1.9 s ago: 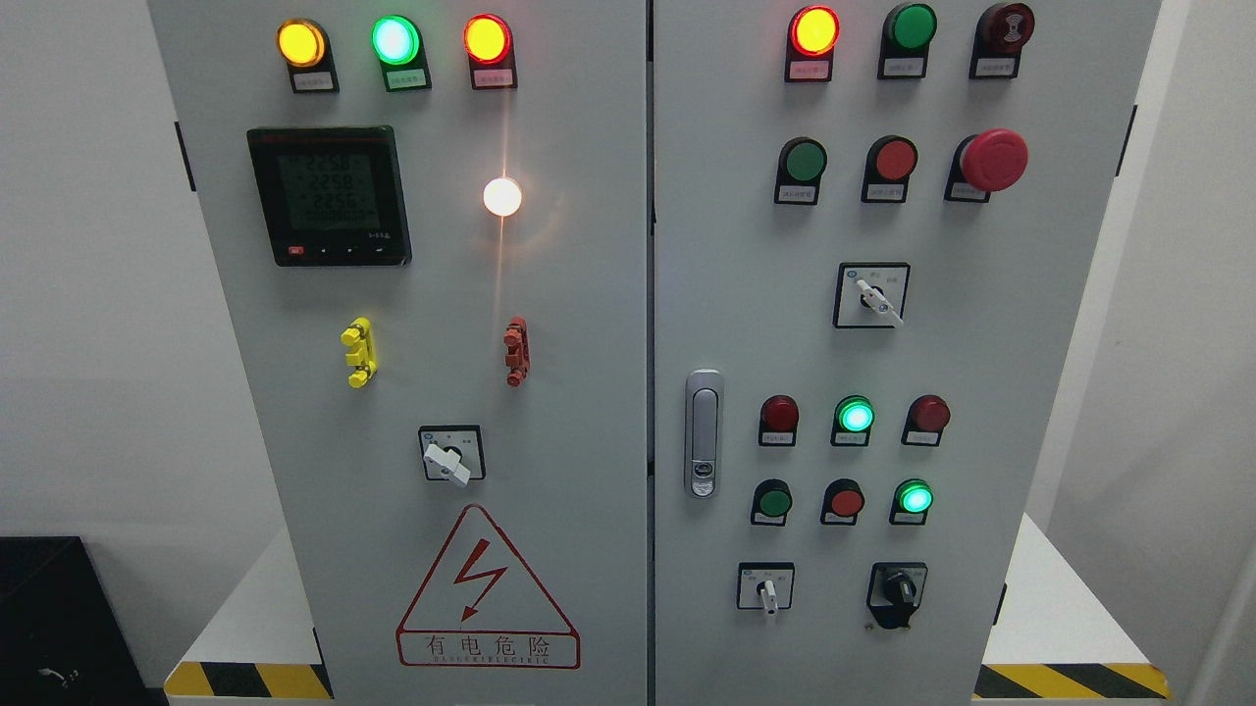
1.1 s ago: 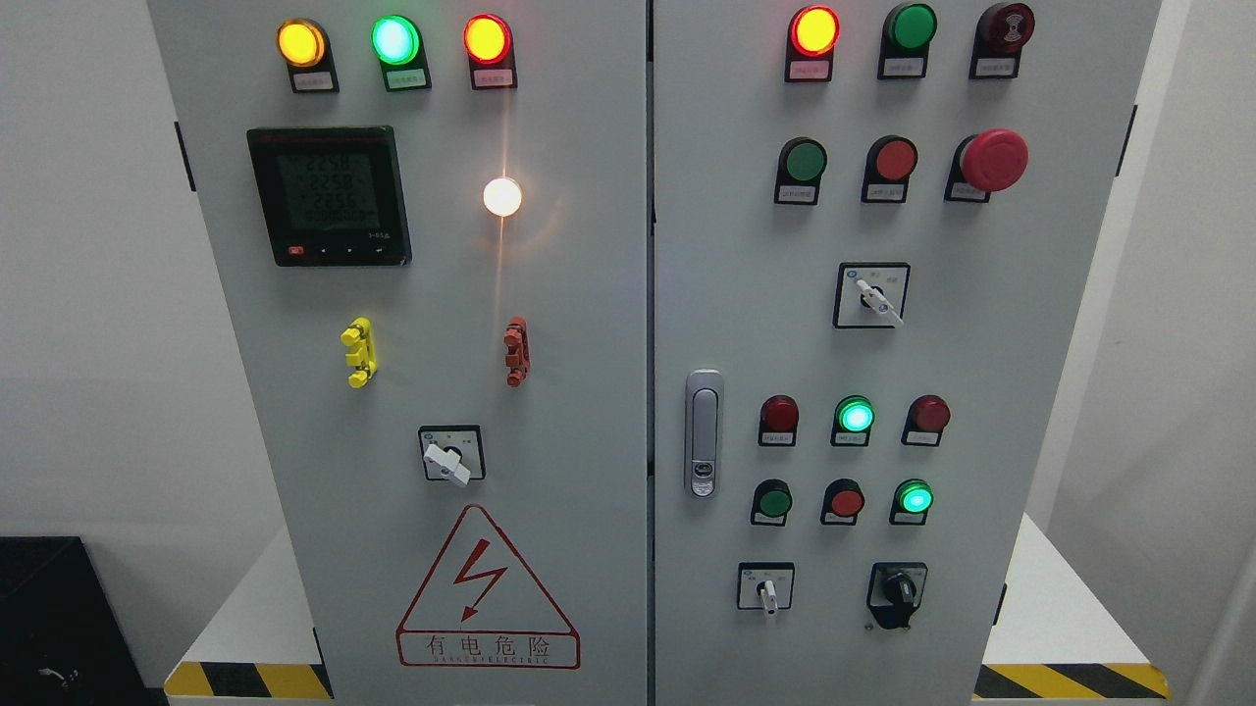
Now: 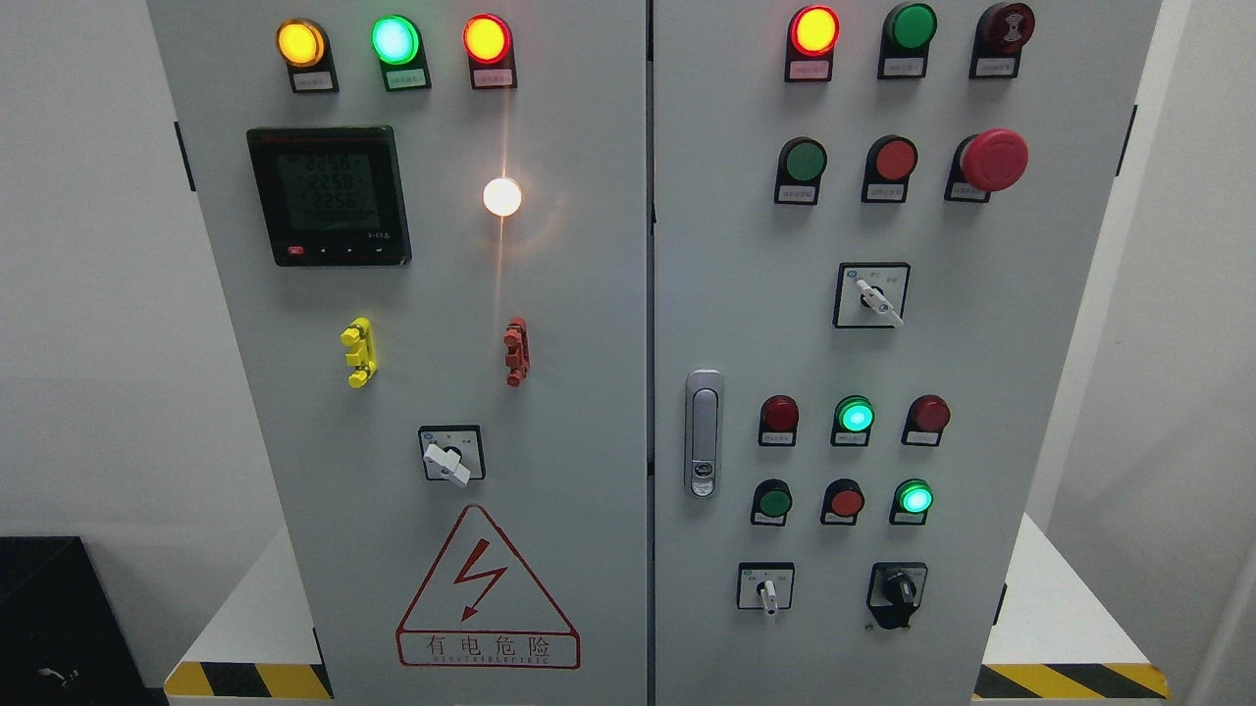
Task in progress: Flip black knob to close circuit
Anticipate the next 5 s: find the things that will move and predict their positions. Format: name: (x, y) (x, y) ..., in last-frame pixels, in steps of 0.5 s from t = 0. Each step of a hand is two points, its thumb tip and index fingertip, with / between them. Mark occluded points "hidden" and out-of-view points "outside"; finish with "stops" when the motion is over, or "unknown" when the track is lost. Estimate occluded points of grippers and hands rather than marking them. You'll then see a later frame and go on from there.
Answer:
five-fingered robot hand: outside outside outside outside outside outside outside outside outside (860, 686)/(944, 690) (858, 650)/(942, 660)

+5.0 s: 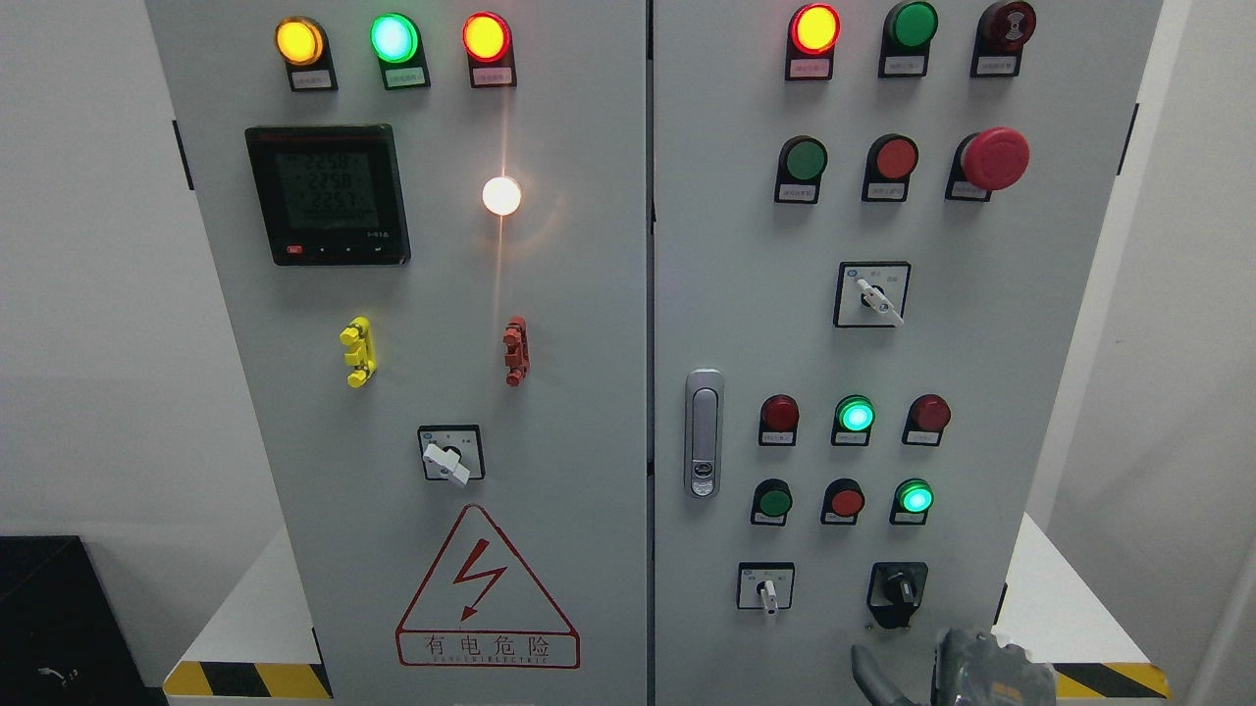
five-fingered robot hand: (858, 649)/(942, 659) (859, 633)/(943, 647) (865, 620)/(949, 637) (875, 613)/(959, 633) (882, 612)/(967, 632) (889, 616)/(975, 636) (901, 625)/(983, 639) (903, 622)/(986, 635) stops

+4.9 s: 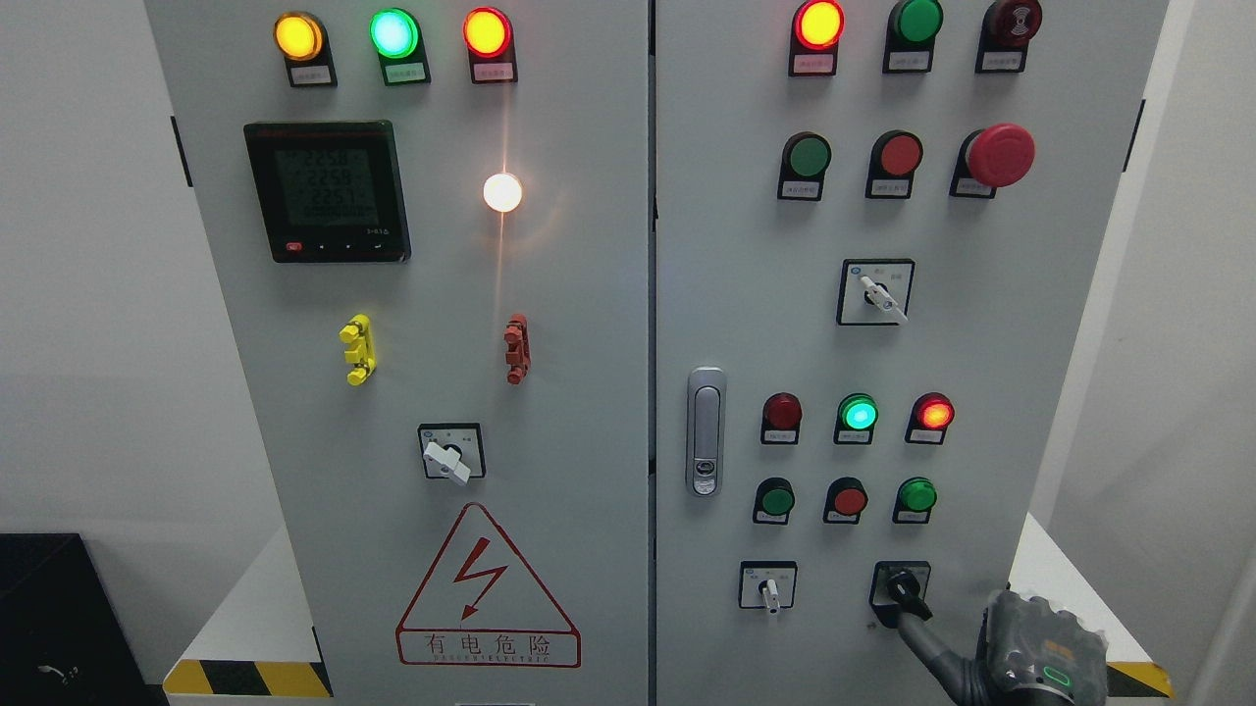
five-fingered robot hand: (907, 618)/(991, 628) (907, 618)/(991, 628) (902, 614)/(987, 626) (898, 611)/(983, 625) (893, 608)/(979, 624) (885, 609)/(972, 627) (876, 613)/(960, 632) (866, 623)/(947, 633) (866, 637)/(934, 665) (877, 635)/(916, 660) (902, 641)/(906, 616)

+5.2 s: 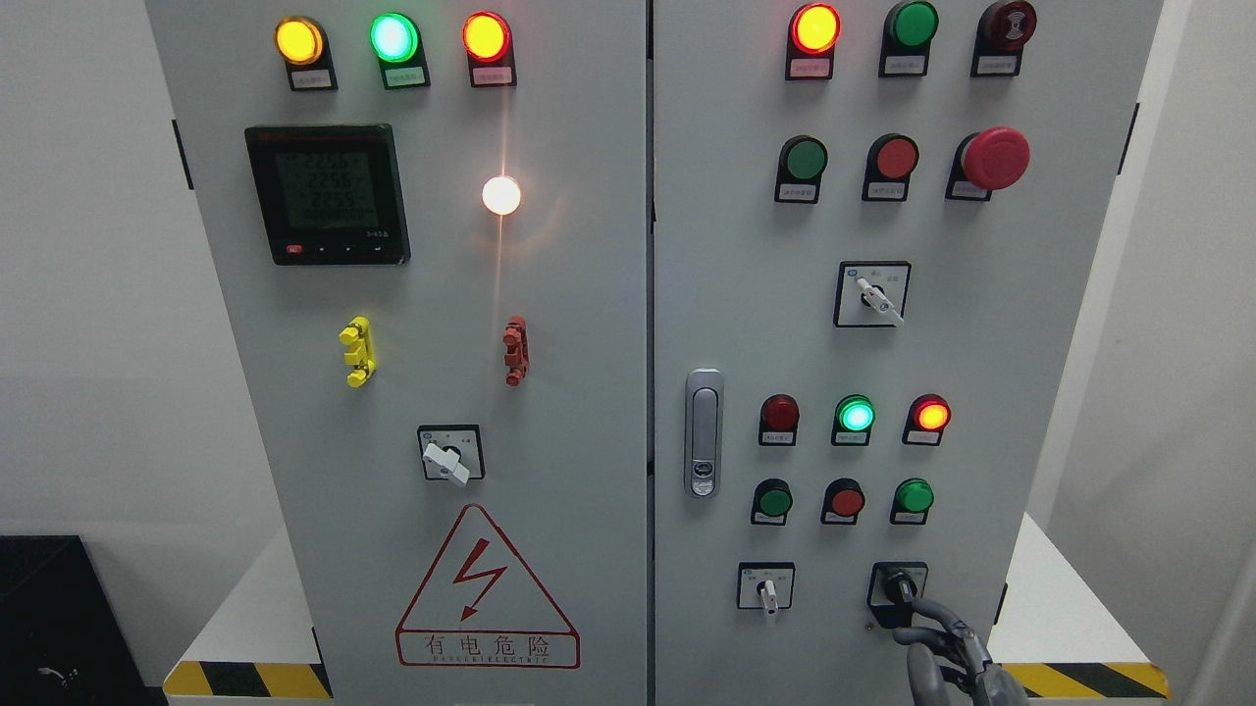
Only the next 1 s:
five-fingered robot hand: (917, 649)/(905, 598) (932, 690)/(935, 627) (952, 704)/(958, 653)

